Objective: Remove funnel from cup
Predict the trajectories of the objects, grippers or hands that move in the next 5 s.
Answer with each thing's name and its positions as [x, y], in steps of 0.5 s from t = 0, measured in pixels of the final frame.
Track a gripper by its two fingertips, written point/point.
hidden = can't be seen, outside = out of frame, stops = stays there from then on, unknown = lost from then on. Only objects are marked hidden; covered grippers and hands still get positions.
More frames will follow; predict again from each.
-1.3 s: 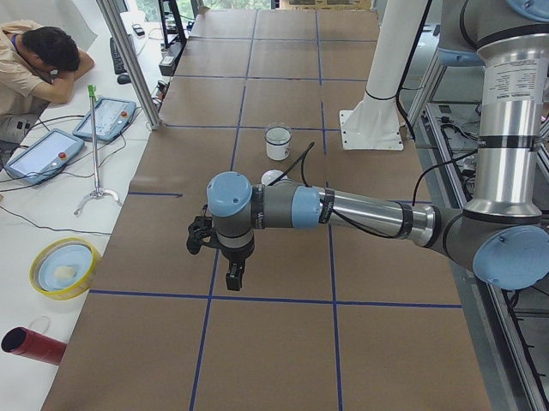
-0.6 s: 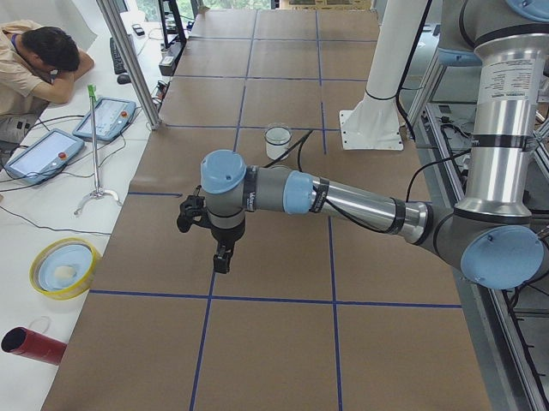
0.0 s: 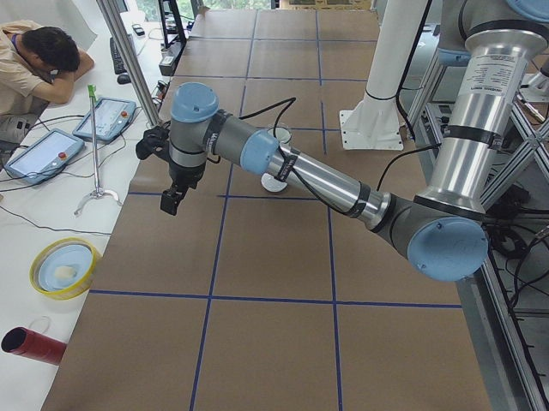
clear glass funnel: [278, 136] [278, 136] [278, 136] [278, 136] [278, 136] [278, 136] [278, 136] [278, 136] [274, 128] [264, 108] [243, 107]
robot's left gripper: [173, 213]/[192, 190] [198, 162]/[211, 139] [236, 127]/[237, 106] [264, 116]/[260, 100] [276, 125]/[271, 112] [278, 129]/[274, 118] [278, 132]/[276, 124] [278, 130]/[277, 125] [279, 122]/[279, 121] [265, 98]/[265, 98] [237, 87]/[237, 86]

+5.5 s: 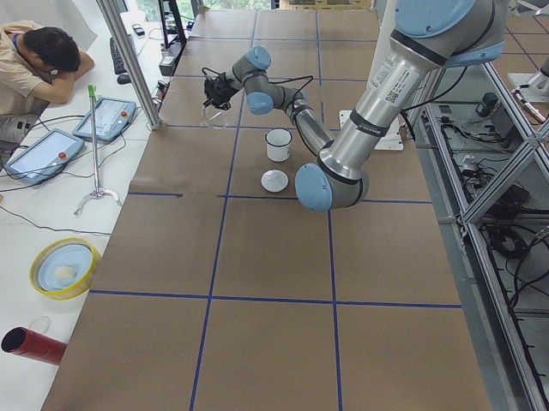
clear glass funnel: [214, 117] [199, 150] [194, 160] [192, 165] stops
robot's left gripper: [206, 108]/[205, 107] [189, 141]/[189, 140] [186, 154]/[185, 153] [187, 155]/[185, 154] [190, 154]/[182, 142] [205, 141]/[196, 121] [217, 131]/[215, 110] [243, 153]/[240, 134] [260, 171]/[258, 154] [266, 180]/[265, 163] [272, 184]/[271, 167]

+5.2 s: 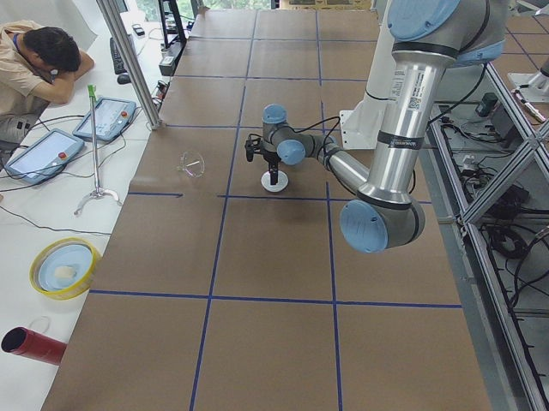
white round lid: [274, 181] [274, 181] [274, 179] [274, 176] [274, 168] [277, 143] [280, 123] [279, 127] [278, 130] [278, 133] [279, 135]
robot's left gripper: [273, 185]/[272, 169] [277, 184]/[276, 169] [277, 182]/[277, 171] [277, 177]/[277, 171] [278, 169]/[277, 162] [282, 142]/[281, 136] [283, 121]/[282, 116] [281, 127]/[280, 122] [281, 130]/[279, 125] stops

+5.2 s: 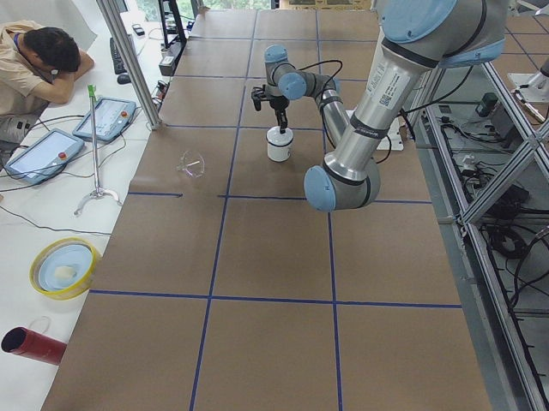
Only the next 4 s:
robot's left gripper: [283, 134]/[281, 128] [283, 133]/[281, 128] [283, 134]/[281, 128] [284, 135]/[280, 125] [281, 132]/[278, 117] [249, 139]/[252, 122] [213, 195]/[225, 174] [226, 277]/[235, 247] [246, 306]/[252, 275]

